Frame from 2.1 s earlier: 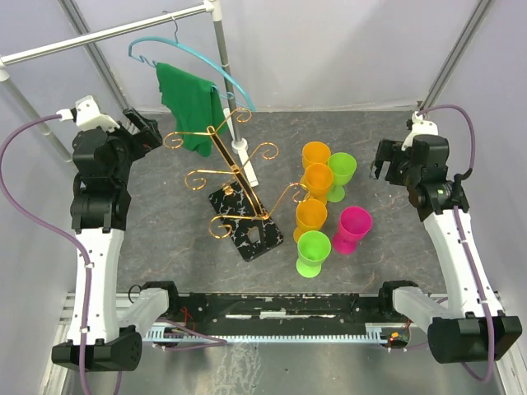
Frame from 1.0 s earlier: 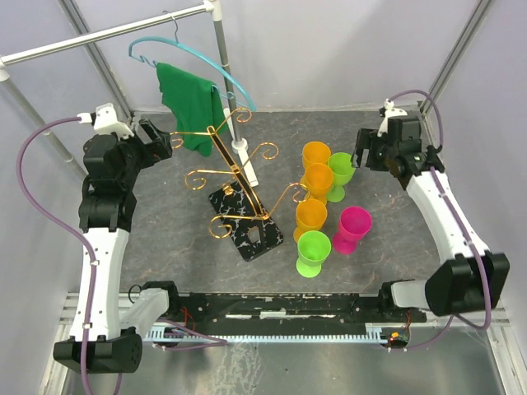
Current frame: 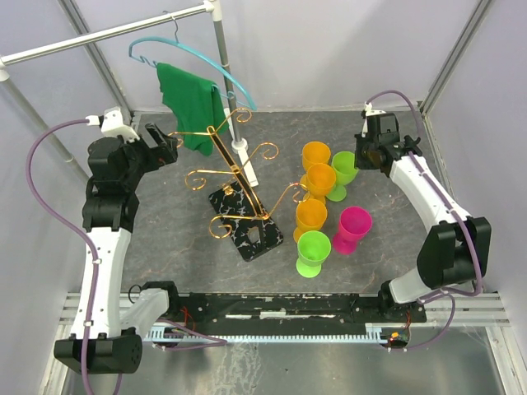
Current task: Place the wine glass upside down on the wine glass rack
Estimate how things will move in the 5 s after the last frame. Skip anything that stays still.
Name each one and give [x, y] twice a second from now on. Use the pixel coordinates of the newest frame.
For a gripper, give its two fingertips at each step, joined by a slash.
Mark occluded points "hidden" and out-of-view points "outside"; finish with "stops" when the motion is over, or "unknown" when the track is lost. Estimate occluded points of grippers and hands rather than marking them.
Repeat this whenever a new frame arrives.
green plastic wine glass: [343, 174] [365, 140] [351, 122] [280, 129] [214, 135] [199, 137] [187, 144] [182, 149] [184, 148] [184, 149] [184, 155]
robot's left gripper: [146, 147]/[175, 139] [154, 145]/[174, 127] [168, 139]/[171, 112] [176, 125]/[167, 96] [182, 133]/[172, 110] [186, 141]/[177, 120] [186, 140]/[178, 122] [186, 138]/[181, 127] [185, 133]/[182, 128] [189, 137]/[182, 125] [190, 136]/[186, 129]
robot's right gripper: [359, 163]/[359, 163] [395, 137]/[395, 137] [387, 105]/[387, 105] [306, 106]/[306, 106] [229, 132]/[229, 132] [214, 132]/[214, 132] [201, 146]/[201, 146] [197, 149]/[197, 149] [198, 148]/[198, 148] [198, 148]/[198, 148] [199, 153]/[199, 153]

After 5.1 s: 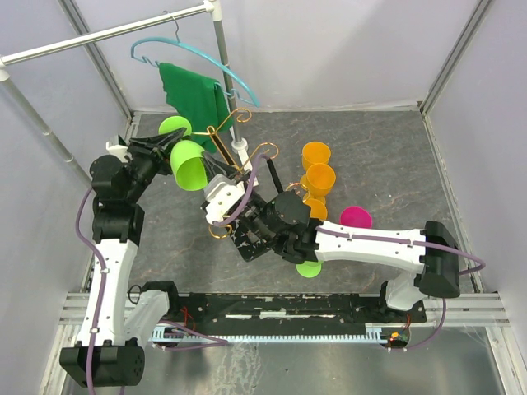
green plastic wine glass: [184, 156] [187, 157] [197, 144] [182, 143] [169, 158] [165, 175] [174, 181] [181, 184] [184, 180] [187, 178] [189, 173]
robot's left gripper: [189, 136]/[186, 129] [190, 135]/[188, 132] [192, 120]/[191, 117] [177, 111]/[178, 110] [151, 123]/[154, 123] [160, 149]/[163, 150] [172, 162]/[175, 162] [175, 163]/[178, 164] [179, 159]/[182, 160] [183, 158]/[186, 158] [184, 154]/[187, 154]
robot's right gripper: [200, 153]/[200, 153] [201, 155]/[201, 155] [222, 160]/[230, 152] [273, 169]/[303, 147] [295, 189]/[325, 169] [299, 196]/[330, 177] [301, 197]/[333, 179] [309, 203]/[339, 185] [303, 207]/[331, 187] [301, 208]/[328, 188] [295, 208]/[320, 188]

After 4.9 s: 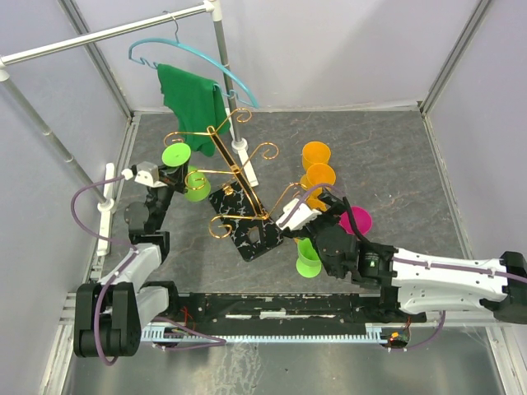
green plastic wine glass: [189, 174] [191, 168] [193, 161] [191, 159] [188, 156] [184, 154] [181, 153] [181, 153] [181, 153] [180, 155] [179, 159]
robot's left gripper: [184, 154]/[187, 155] [187, 148]/[190, 149] [191, 142]/[194, 143] [189, 138]/[195, 140] [182, 135]/[189, 136] [174, 136]/[182, 136] [165, 143]/[173, 143] [164, 145]/[176, 145] [172, 139]/[182, 140] [173, 138]/[175, 138] [169, 144]/[172, 144]
robot's right gripper: [295, 208]/[320, 188] [292, 207]/[317, 186] [290, 209]/[314, 188] stops

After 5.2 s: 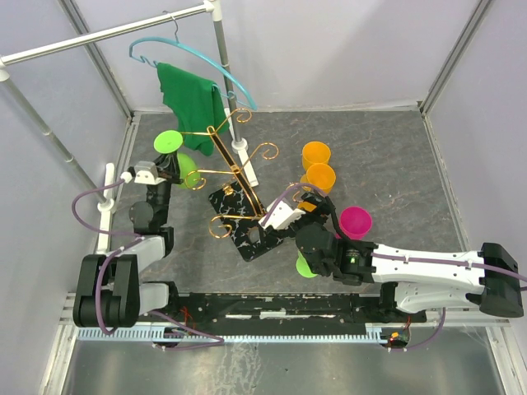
orange plastic wine glass: [315, 163] [315, 163] [315, 163] [315, 163] [315, 163] [315, 163] [315, 163] [315, 163] [315, 163] [321, 152] [331, 126]
robot's left gripper: [171, 145]/[174, 145] [177, 147]/[187, 149] [159, 164]/[185, 163] [138, 190]/[161, 174] [131, 172]/[156, 154] [140, 148]/[168, 135] [155, 133]/[184, 128] [164, 125]/[192, 123] [168, 129]/[195, 127] [173, 128]/[197, 122] [176, 111]/[195, 99]
robot's right gripper: [287, 209]/[310, 189] [288, 210]/[311, 190] [294, 198]/[324, 181] [304, 199]/[335, 184] [320, 189]/[355, 177] [347, 148]/[385, 141] [336, 150]/[356, 145] [329, 149]/[339, 146] [327, 152]/[327, 152] [340, 144]/[340, 144] [364, 107]/[364, 107]

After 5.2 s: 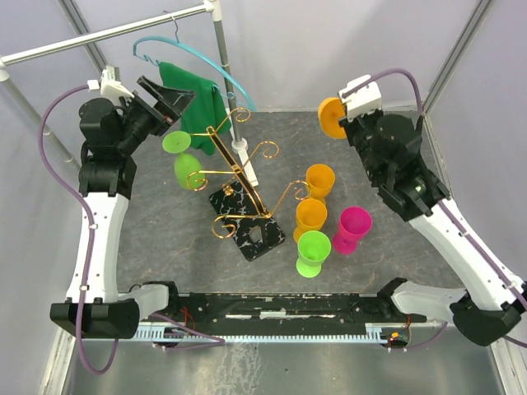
orange plastic wine glass: [333, 118] [294, 101] [226, 113] [201, 117] [194, 121] [189, 128] [188, 132] [193, 133] [192, 131] [174, 158] [172, 195]
robot's left gripper: [180, 109]/[194, 93] [187, 111]/[189, 87] [196, 117]/[189, 94] [193, 116]/[183, 99] [193, 118]/[185, 103] [192, 115]/[186, 104] [189, 111]/[186, 107] [193, 111]/[192, 110] [183, 104]/[182, 103] [166, 125]/[167, 125] [170, 169]/[171, 169]
robot's right gripper: [353, 106]/[353, 106] [316, 96]/[316, 96] [236, 112]/[236, 112] [216, 119]/[216, 119] [202, 127]/[202, 127] [202, 130]/[202, 130] [199, 134]/[199, 134] [206, 139]/[206, 139] [234, 152]/[241, 144] [268, 157]/[288, 140] [281, 163]/[308, 143]

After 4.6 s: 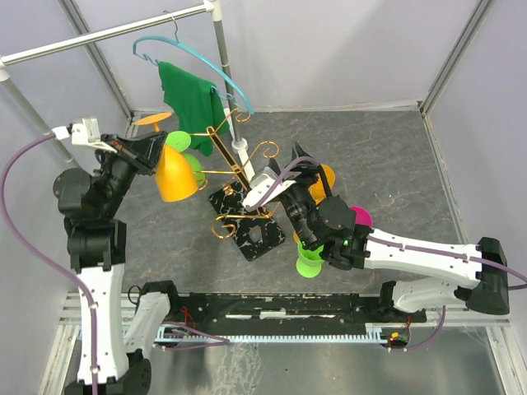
orange plastic wine glass: [171, 163] [173, 198] [184, 215] [187, 215] [187, 209] [180, 190] [184, 194] [177, 182] [170, 182] [171, 173] [167, 145]
robot's left gripper: [162, 130]/[163, 130] [172, 173]/[173, 173] [184, 195]/[185, 195] [186, 193]/[187, 194] [185, 186]/[186, 186] [179, 164]/[180, 165] [187, 165]/[188, 166] [180, 152]/[180, 152] [176, 152]/[177, 152] [182, 153]/[183, 154] [175, 116]/[176, 116]
robot's right gripper: [270, 157]/[291, 141] [282, 165]/[310, 145] [283, 174]/[312, 153] [284, 174]/[313, 153] [289, 171]/[319, 151] [293, 171]/[323, 151] [293, 172]/[322, 153] [293, 171]/[322, 152] [279, 172]/[308, 149] [269, 175]/[296, 151] [232, 175]/[255, 149]

